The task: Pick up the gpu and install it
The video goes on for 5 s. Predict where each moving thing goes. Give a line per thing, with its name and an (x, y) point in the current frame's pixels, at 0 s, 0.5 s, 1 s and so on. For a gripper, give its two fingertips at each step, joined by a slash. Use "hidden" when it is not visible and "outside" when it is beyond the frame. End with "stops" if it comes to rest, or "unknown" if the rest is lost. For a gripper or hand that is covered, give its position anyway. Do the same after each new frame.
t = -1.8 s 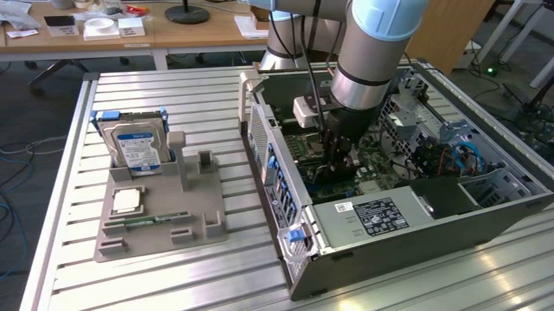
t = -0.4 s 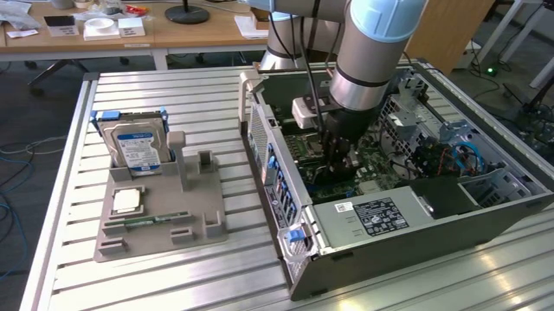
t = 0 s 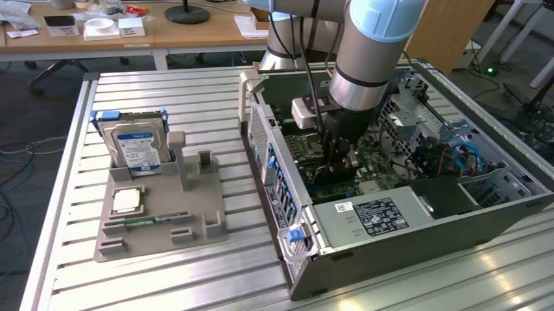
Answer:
gripper: (324, 168)/(327, 175) (324, 168)/(327, 175) (324, 168)/(327, 175) (323, 166)/(328, 177) (322, 163)/(330, 180) (322, 161)/(330, 178) (324, 156)/(332, 173) (326, 150)/(335, 167) (328, 144)/(337, 161) (330, 137)/(339, 154) (332, 132)/(342, 149)

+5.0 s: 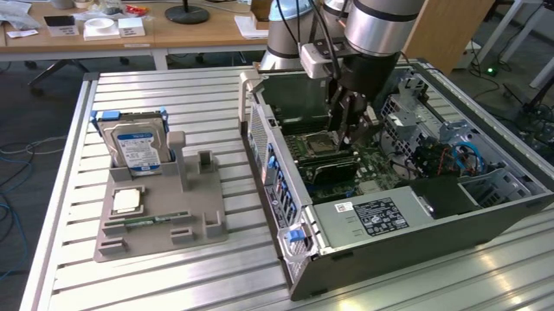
gripper: (332, 132)/(342, 149) (332, 131)/(342, 148) (332, 131)/(342, 148) (332, 131)/(342, 148) (332, 131)/(342, 148) (334, 136)/(339, 144) (336, 140)/(337, 141) (337, 140)/(337, 140) (336, 142)/(336, 142) (335, 145)/(335, 146) (333, 149)/(334, 149)

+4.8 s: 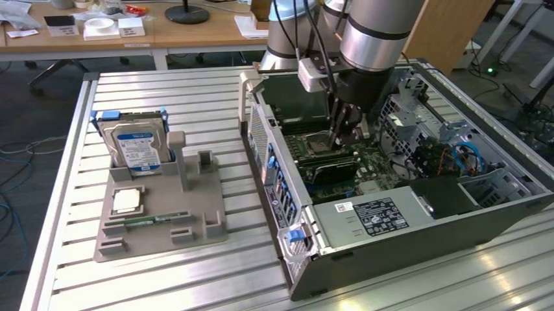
gripper: (334, 147)/(334, 148) (333, 151)/(333, 151) (332, 153)/(332, 154) (332, 153)/(332, 153) (333, 153)/(334, 153) (334, 156)/(334, 156) (333, 158)/(333, 159) stops

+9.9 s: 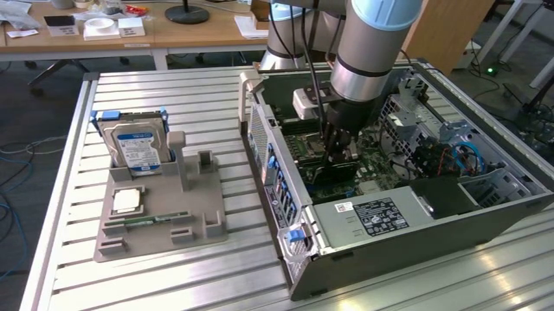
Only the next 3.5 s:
gripper: (327, 165)/(327, 165) (327, 164)/(327, 164) (328, 161)/(328, 162) (329, 159)/(329, 159) (330, 156)/(330, 156) (331, 153)/(331, 153) (332, 149)/(332, 149) (333, 147)/(333, 148)

